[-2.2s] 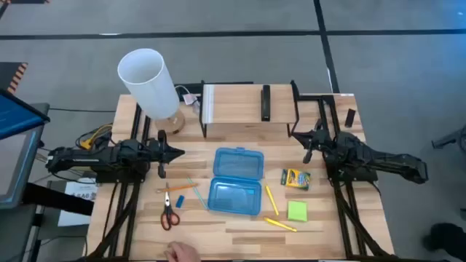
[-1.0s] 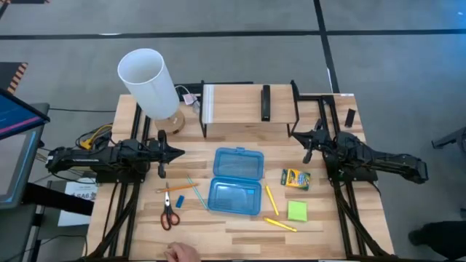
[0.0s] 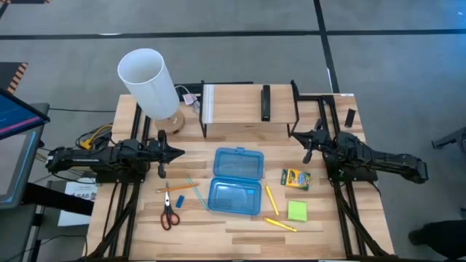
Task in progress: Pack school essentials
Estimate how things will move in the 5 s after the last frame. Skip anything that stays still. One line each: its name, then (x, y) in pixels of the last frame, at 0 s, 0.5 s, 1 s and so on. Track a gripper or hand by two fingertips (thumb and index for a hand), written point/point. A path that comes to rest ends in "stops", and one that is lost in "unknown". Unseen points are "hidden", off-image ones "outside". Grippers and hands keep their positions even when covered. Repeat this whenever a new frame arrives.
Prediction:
orange pencil: (177, 188) (177, 188) (177, 188) (177, 188) (177, 188) (177, 188) hidden hidden hidden (229, 198) (233, 196)
robot's left gripper: (185, 153)/(185, 153) (185, 153)/(185, 153) (185, 151)/(185, 151) (185, 159)/(185, 159) (177, 182)/(176, 188) (173, 187)/(173, 195) (172, 186)/(173, 193) (171, 186)/(171, 187) (204, 191)/(204, 191) (226, 197)/(226, 197) (231, 192)/(230, 196)

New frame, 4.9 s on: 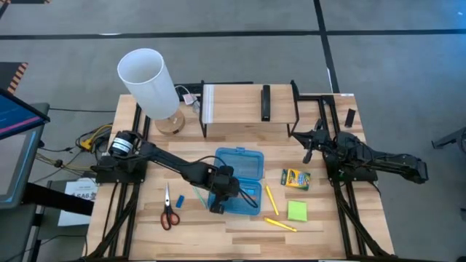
robot's left gripper: (231, 194)/(230, 196) (232, 190)/(230, 196) (221, 182)/(219, 189) (211, 187)/(208, 194) (209, 190)/(206, 198) (207, 186)/(205, 194) (193, 174)/(191, 181) stops
robot's right gripper: (291, 135)/(292, 133) (291, 135)/(292, 133) (291, 135)/(292, 133) (291, 135)/(292, 133) (292, 135)/(292, 133) (294, 132)/(294, 131) (286, 146)/(286, 144) (272, 166)/(272, 164) (275, 192)/(276, 188) (271, 218)/(271, 209) (273, 229)/(274, 220)

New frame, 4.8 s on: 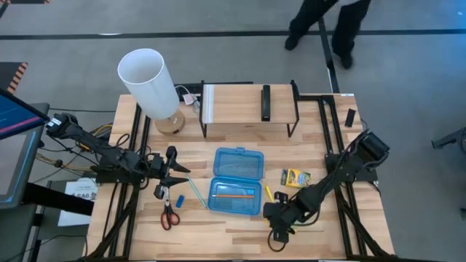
yellow marker: (280, 224) (280, 224) (280, 224) hidden hidden hidden hidden hidden hidden hidden (227, 225)
hand on the left: outside (374, 9)/(369, 12) (334, 25)/(329, 29) (311, 45)/(307, 48) (313, 51)/(309, 54) (383, 80)/(380, 85) (451, 141)/(451, 150) outside outside outside outside
hand on the right: outside (389, 4)/(392, 8) (360, 40)/(363, 46) (349, 107)/(352, 115) (370, 81)/(371, 87) (417, 86)/(419, 92) outside outside outside outside outside
robot's right gripper: (271, 227)/(271, 219) (276, 226)/(276, 218) (278, 222)/(278, 220) (281, 222)/(281, 221) (283, 224)/(282, 221) (282, 229)/(282, 219) (279, 225)/(279, 216) (280, 220)/(280, 219) (276, 222)/(276, 220) (255, 213)/(255, 211) (234, 191)/(234, 190)

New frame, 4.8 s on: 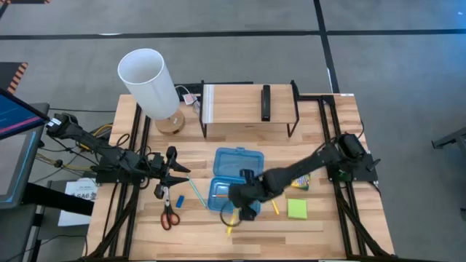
yellow marker: (233, 219) (219, 233) (204, 246) (199, 252) (199, 252) (198, 252) (197, 251) (199, 248) (205, 235) (211, 219) (218, 214)
robot's left gripper: (191, 172)/(189, 179) (191, 174)/(189, 181) (189, 193)/(186, 199) (195, 238)/(190, 245) (202, 246)/(198, 252) (200, 247)/(196, 255) (199, 247)/(193, 256) (199, 241)/(197, 246) (201, 232)/(201, 232) (215, 206)/(215, 206) (225, 196)/(225, 199)
robot's right gripper: (236, 198)/(236, 197) (234, 192)/(234, 190) (240, 201)/(240, 200) (242, 205)/(242, 204) (243, 206)/(243, 204) (243, 205)/(243, 204) (243, 205)/(243, 204) (243, 205)/(243, 203) (247, 203)/(247, 202) (252, 194)/(252, 193) (255, 197)/(255, 195)

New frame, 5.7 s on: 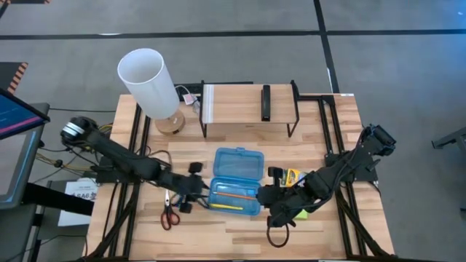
teal pen: (197, 193) (196, 193) (194, 192) (191, 191) (187, 188) (201, 192) (221, 199) (233, 203) stops
robot's left gripper: (209, 189)/(207, 196) (195, 186)/(193, 193) (197, 187)/(196, 194) (194, 193)/(194, 194) (185, 190)/(185, 190) (188, 185)/(188, 185) (220, 194)/(220, 194) (235, 194)/(235, 196) (234, 188)/(233, 193) (207, 178)/(206, 181) (194, 179)/(193, 181)
robot's right gripper: (257, 197)/(257, 196) (253, 193)/(253, 191) (253, 193)/(253, 191) (253, 193)/(253, 191) (253, 193)/(253, 191) (253, 193)/(253, 191) (253, 192)/(253, 190) (259, 195)/(259, 193) (266, 182)/(267, 180) (278, 185)/(279, 184) (291, 215)/(291, 207)

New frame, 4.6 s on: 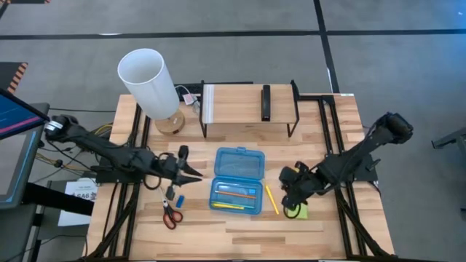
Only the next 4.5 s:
green sticky note pad: (297, 209) (297, 208) (298, 207) (298, 207) (296, 209) (283, 208) (256, 202) (248, 196) hidden (248, 201)
robot's left gripper: (202, 177)/(202, 179) (194, 179)/(193, 182) stops
robot's right gripper: (282, 190)/(282, 188) (293, 218)/(294, 209) (299, 219)/(299, 207) (300, 215)/(300, 208) (299, 214)/(299, 214) (293, 213)/(293, 213) (263, 200)/(263, 200) (251, 197)/(251, 196) (250, 205)/(250, 195) (267, 198)/(270, 190)

